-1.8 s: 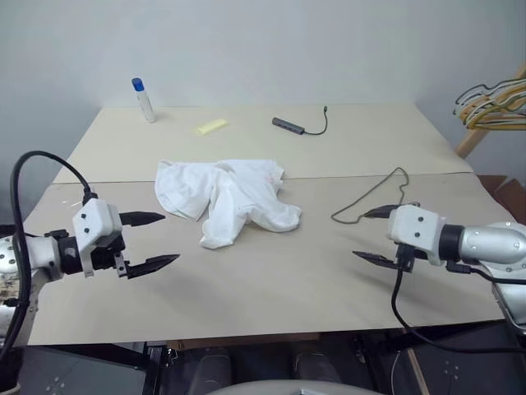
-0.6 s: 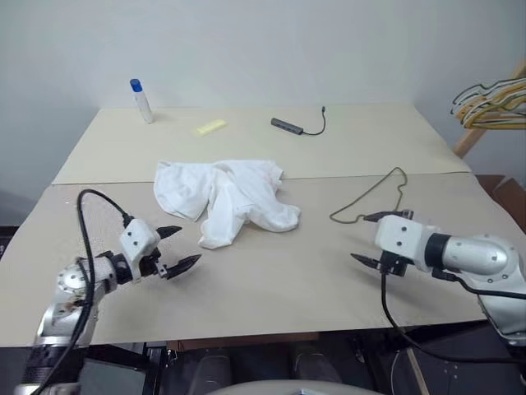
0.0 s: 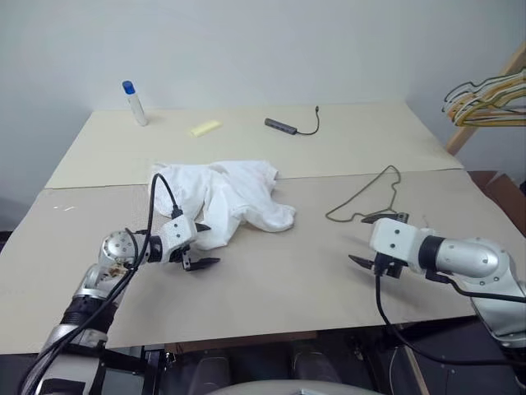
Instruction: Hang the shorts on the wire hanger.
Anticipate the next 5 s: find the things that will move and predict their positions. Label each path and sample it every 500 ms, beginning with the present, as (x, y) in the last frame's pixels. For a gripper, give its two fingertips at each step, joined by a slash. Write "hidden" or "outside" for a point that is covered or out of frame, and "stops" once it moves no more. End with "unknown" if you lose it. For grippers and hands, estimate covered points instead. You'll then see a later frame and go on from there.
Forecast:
white shorts: (223, 198) (221, 198) (218, 205) (215, 207) (212, 208) (224, 230) (226, 232) (232, 111) (231, 140) (221, 219) (218, 235)
left gripper: (211, 228)/(220, 260) (213, 238)/(212, 243) (171, 247)/(170, 253) (161, 250)/(161, 256) (150, 253)/(152, 260) (157, 300)/(160, 307) (170, 267)/(171, 274) outside (148, 269)/(148, 275) (143, 276)/(141, 291) (149, 270)/(142, 308)
right gripper: (361, 221)/(348, 255) (356, 220)/(343, 253) (320, 211)/(316, 246) (297, 221)/(296, 240) (275, 230)/(276, 235) (302, 251)/(304, 256) (300, 234)/(301, 239) outside (289, 234)/(292, 239) (293, 234)/(295, 247) (310, 227)/(311, 257)

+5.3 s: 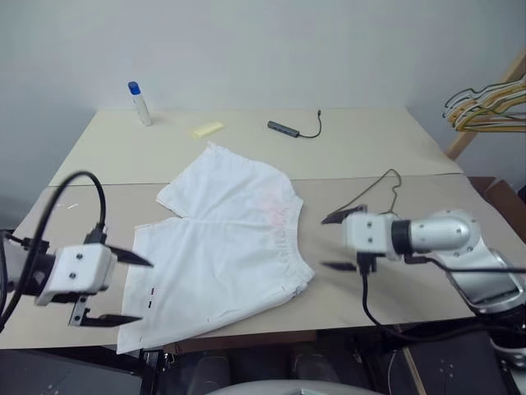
white shorts: (217, 245) (213, 247) (212, 248) (210, 249) (205, 251) (203, 253) (205, 251) (209, 249) stops
green wire hanger: (376, 204) (378, 205) (381, 208) (385, 211) (376, 209) (376, 210) (348, 188) (305, 173) (263, 171) (256, 165) (234, 135)
left gripper: (154, 266)/(142, 318) (175, 236)/(172, 284) (188, 228)/(186, 276) (201, 221)/(201, 267) (218, 207)/(220, 258) (221, 204)/(225, 254) (236, 188)/(255, 191) (253, 178)/(258, 179) (256, 165)/(258, 167) (245, 157)/(248, 159) (217, 129)/(220, 132)
right gripper: (321, 223)/(320, 263) (343, 201)/(331, 226) (362, 198)/(349, 217) (380, 196)/(367, 207) (367, 206)/(362, 210) (367, 209)/(364, 211) (342, 196)/(339, 198) (307, 193)/(305, 195) (274, 201)/(272, 203) (274, 200)/(272, 204) (279, 202)/(278, 212)

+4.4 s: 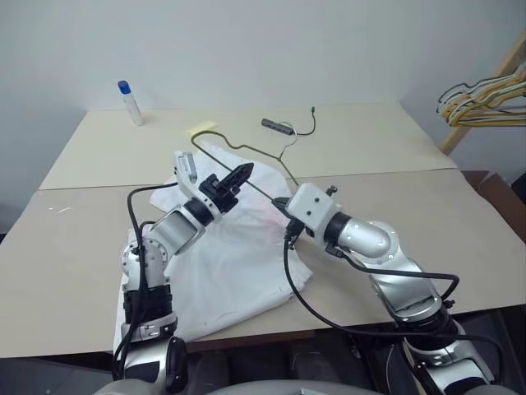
white shorts: (213, 247) (211, 248) (210, 248) (212, 248) (210, 249) (209, 249) (209, 249) (208, 249) (210, 248) (214, 246) (224, 239)
green wire hanger: (261, 170) (238, 141) (216, 112) (212, 100) (220, 107) (244, 134) (296, 185) (348, 236) (338, 232) (326, 222) (319, 209)
left gripper: (251, 163)/(253, 165) (222, 135)/(225, 137) (194, 107)/(198, 110) (188, 94)/(193, 97) (195, 102)/(201, 104) (200, 126)/(208, 132) (212, 168)/(220, 185) (224, 211)/(231, 239) (227, 213)/(234, 242) (227, 216)/(235, 246) (226, 219)/(236, 248)
right gripper: (273, 199)/(271, 202) (278, 202)/(277, 211) (283, 205)/(282, 219) (274, 208)/(271, 222) (271, 212)/(268, 220) (287, 228)/(286, 230) (329, 260)/(328, 263) (371, 293)/(370, 296) (361, 286)/(360, 288) (348, 271)/(348, 274) (339, 255)/(339, 258)

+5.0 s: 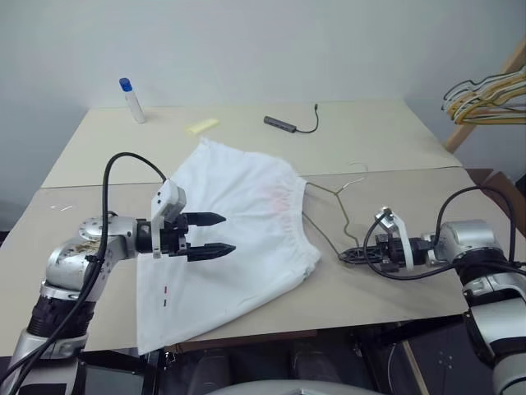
white shorts: (224, 239) (219, 245) (214, 251) (209, 254) (206, 256) (205, 256) (201, 256) (198, 255) (202, 253) (220, 248) (239, 242)
green wire hanger: (319, 209) (289, 202) (260, 195) (238, 201) (237, 202) (232, 199) (228, 192) (225, 185) (223, 181) (228, 183) (234, 185)
left gripper: (226, 219)/(236, 248) (215, 194)/(220, 227) (205, 169)/(204, 206) (202, 173)/(200, 207) (200, 189)/(206, 205) (198, 189)/(205, 202) (193, 186)/(200, 198) (187, 182)/(195, 194) (180, 180)/(190, 193) (186, 179)/(195, 192) (191, 178)/(200, 190)
right gripper: (339, 255)/(339, 258) (326, 243)/(325, 246) (313, 230)/(311, 234) (301, 229)/(300, 232) (300, 230)/(298, 234) (294, 227)/(293, 230) (288, 234)/(288, 238) (283, 242)/(283, 245) (285, 237)/(285, 240) (291, 216)/(291, 219) (298, 194)/(298, 198)

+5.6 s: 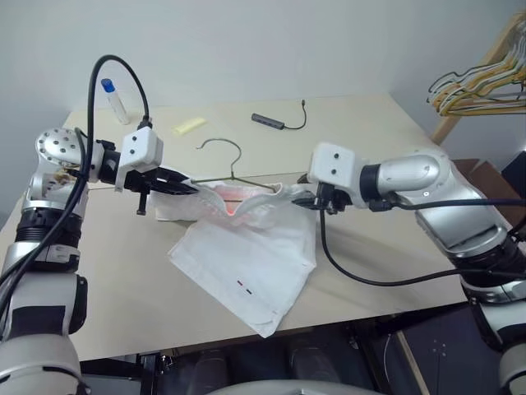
white shorts: (242, 242) (243, 241) (245, 241) (276, 228) (362, 213) (456, 207) (481, 218) (481, 217) (482, 217) (495, 231) (511, 248)
green wire hanger: (232, 184) (233, 184) (236, 183) (297, 169) (416, 153) (523, 144) hidden hidden hidden hidden hidden
left gripper: (190, 178)/(199, 192) (192, 175)/(201, 189) (199, 169)/(204, 191) (199, 114)/(213, 149) (213, 86)/(235, 122) (239, 95)/(258, 131) (247, 114)/(261, 154) (248, 118)/(262, 160) (251, 121)/(264, 164) (226, 138)/(245, 174) (196, 159)/(220, 189)
right gripper: (296, 181)/(292, 202) (287, 184)/(278, 208) (285, 195)/(279, 204) (333, 192)/(329, 199) outside outside outside outside outside outside (343, 158)/(321, 192)

